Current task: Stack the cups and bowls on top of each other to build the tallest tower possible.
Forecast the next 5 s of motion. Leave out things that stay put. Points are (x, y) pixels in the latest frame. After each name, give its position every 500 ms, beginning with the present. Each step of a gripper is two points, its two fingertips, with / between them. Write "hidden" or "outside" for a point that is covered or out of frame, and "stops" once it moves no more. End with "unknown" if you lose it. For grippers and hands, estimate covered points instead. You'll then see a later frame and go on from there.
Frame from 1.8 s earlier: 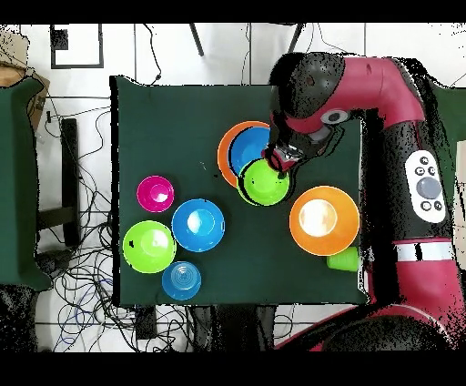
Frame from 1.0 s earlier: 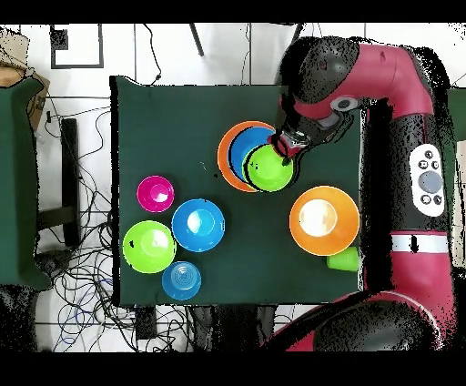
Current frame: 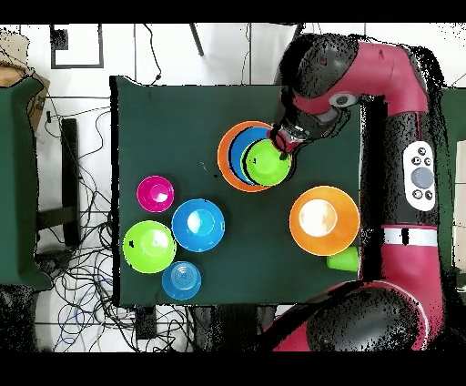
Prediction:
small green bowl: (267, 162) (267, 162) (267, 162) (266, 157) (264, 151) (263, 149) (265, 148) (266, 145) (263, 142) stops
robot gripper: (282, 158)/(285, 155) (282, 158)/(285, 155) (282, 158)/(285, 155) (281, 153)/(284, 150) (279, 147)/(282, 144) (279, 145)/(281, 142) (280, 144)/(283, 141) (281, 141)/(284, 138) (277, 139)/(280, 136) stops

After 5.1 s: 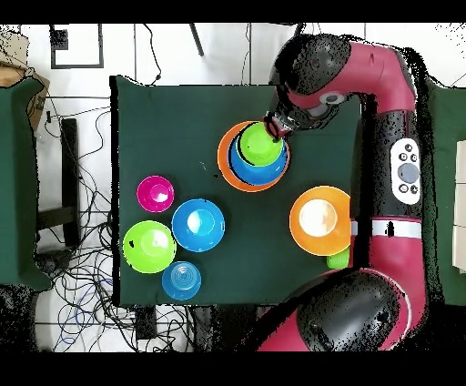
small green bowl: (261, 143) (260, 144) (261, 146) (261, 147) (261, 148) (261, 149) (260, 151) (259, 152) (258, 152) stops
robot gripper: (275, 141)/(277, 138) (274, 141)/(277, 138) (275, 143)/(278, 140) (275, 144)/(278, 141) (275, 145)/(278, 142) (275, 146)/(277, 143) (273, 147)/(276, 145) (272, 149)/(275, 146) (271, 149)/(274, 146) stops

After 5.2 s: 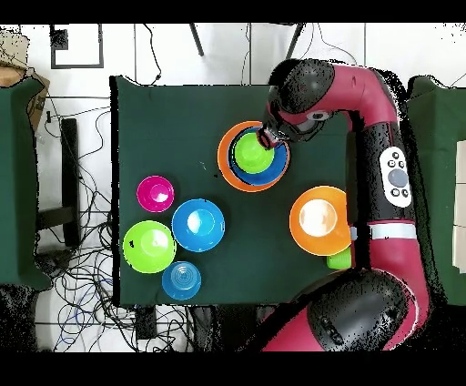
small green bowl: (254, 152) (254, 153) (254, 153) (257, 154) (261, 155) stops
robot gripper: (267, 149)/(270, 146) (267, 149)/(270, 146) (267, 149)/(270, 146) (270, 151)/(273, 148) (274, 152)/(277, 149) (275, 152)/(278, 149) (276, 151)/(279, 148) (277, 152)/(280, 149) (277, 153)/(280, 150) stops

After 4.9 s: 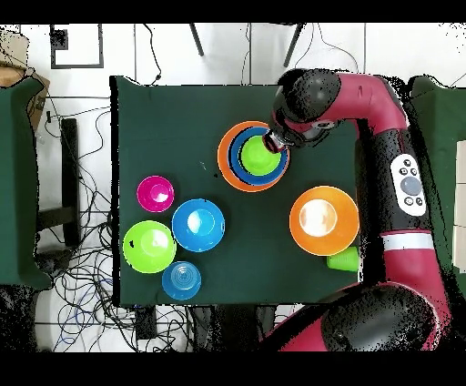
robot gripper: (274, 153)/(277, 150) (274, 155)/(277, 152) (274, 156)/(277, 153) (274, 156)/(277, 153) (274, 156)/(277, 153) (274, 156)/(277, 154) (273, 158)/(276, 155) (268, 160)/(279, 152) stops

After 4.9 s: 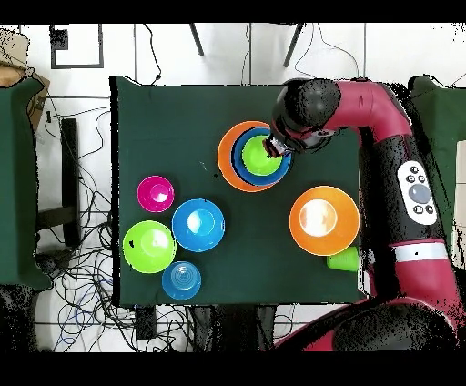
robot gripper: (267, 157)/(280, 149) (268, 159)/(280, 150) (266, 166)/(278, 156) (261, 171)/(272, 161) (253, 175)/(265, 164) (246, 179)/(258, 169) (240, 189)/(253, 178) (232, 194)/(246, 182) (216, 196)/(230, 184) (209, 203)/(223, 192) (213, 207)/(226, 196)

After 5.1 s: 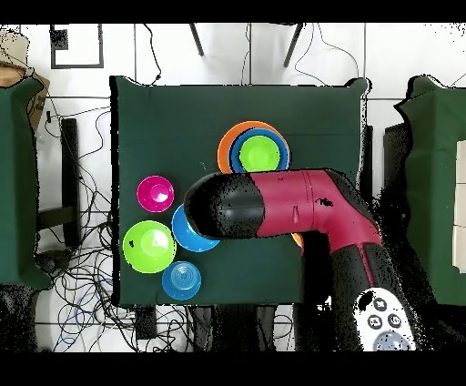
robot gripper: (214, 208)/(227, 197) (209, 215)/(223, 203) (201, 220)/(214, 209) (205, 225)/(217, 214) (213, 226)/(225, 215) (212, 232)/(224, 221) (218, 235)/(229, 225) (235, 238)/(247, 228) (246, 241)/(258, 230) (249, 243)/(262, 232) (260, 245)/(272, 235)

